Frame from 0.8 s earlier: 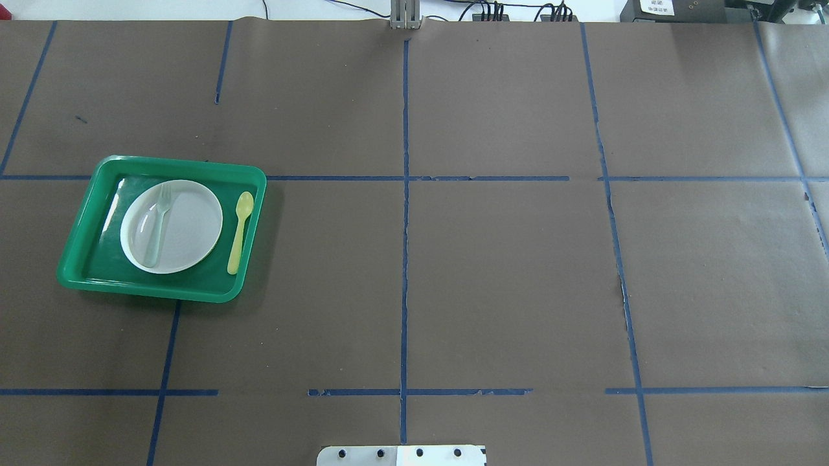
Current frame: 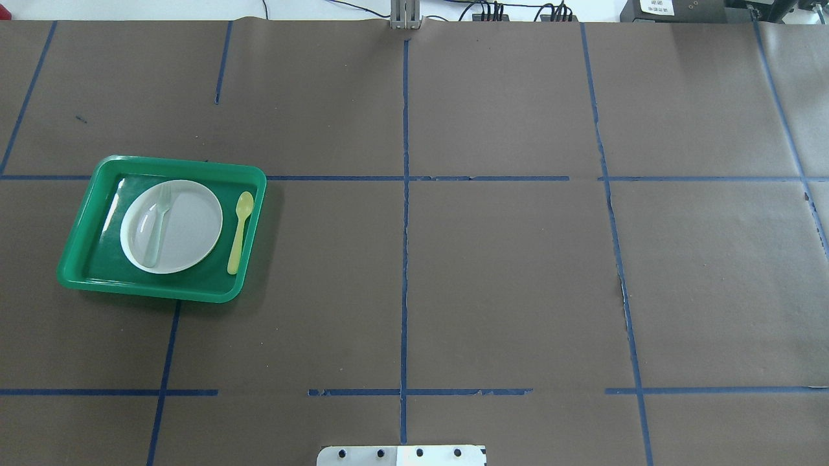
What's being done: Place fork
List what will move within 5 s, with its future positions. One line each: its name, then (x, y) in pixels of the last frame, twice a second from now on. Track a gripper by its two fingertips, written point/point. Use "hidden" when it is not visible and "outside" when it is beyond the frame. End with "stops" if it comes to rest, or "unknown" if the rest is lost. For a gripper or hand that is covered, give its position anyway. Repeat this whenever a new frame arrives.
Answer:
pale green plastic fork: (158, 225) (158, 225) (158, 225) (158, 225) (158, 225) (158, 225) (158, 225) (158, 225) (158, 225) (131, 221) (108, 218)
robot's left gripper: outside outside/(24, 155) (63, 165)/(117, 167) (108, 198)/(155, 201) (126, 215)/(171, 218) (134, 217)/(174, 220) (142, 221)/(175, 224) (146, 223)/(175, 225) (160, 222)/(167, 223) (141, 210)/(148, 211) (107, 215)/(114, 216)

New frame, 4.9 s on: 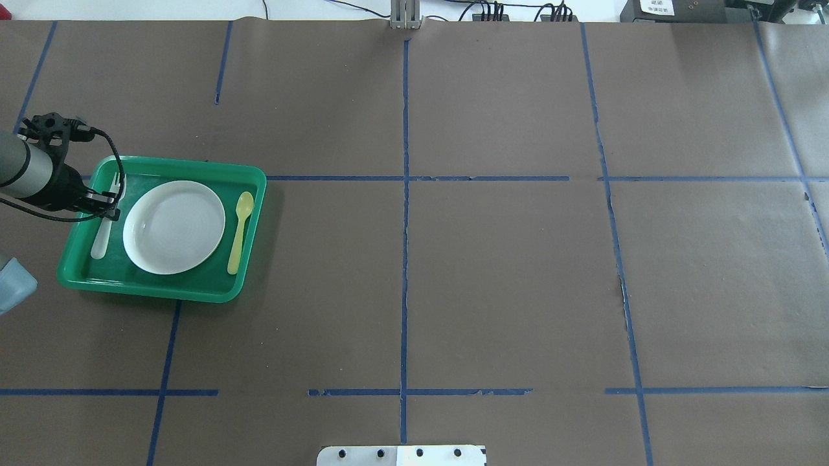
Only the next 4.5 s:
robot's left gripper: (109, 214)/(117, 214) (99, 217)/(114, 220) (73, 195)/(117, 204) (8, 159)/(56, 176) outside outside outside outside stops

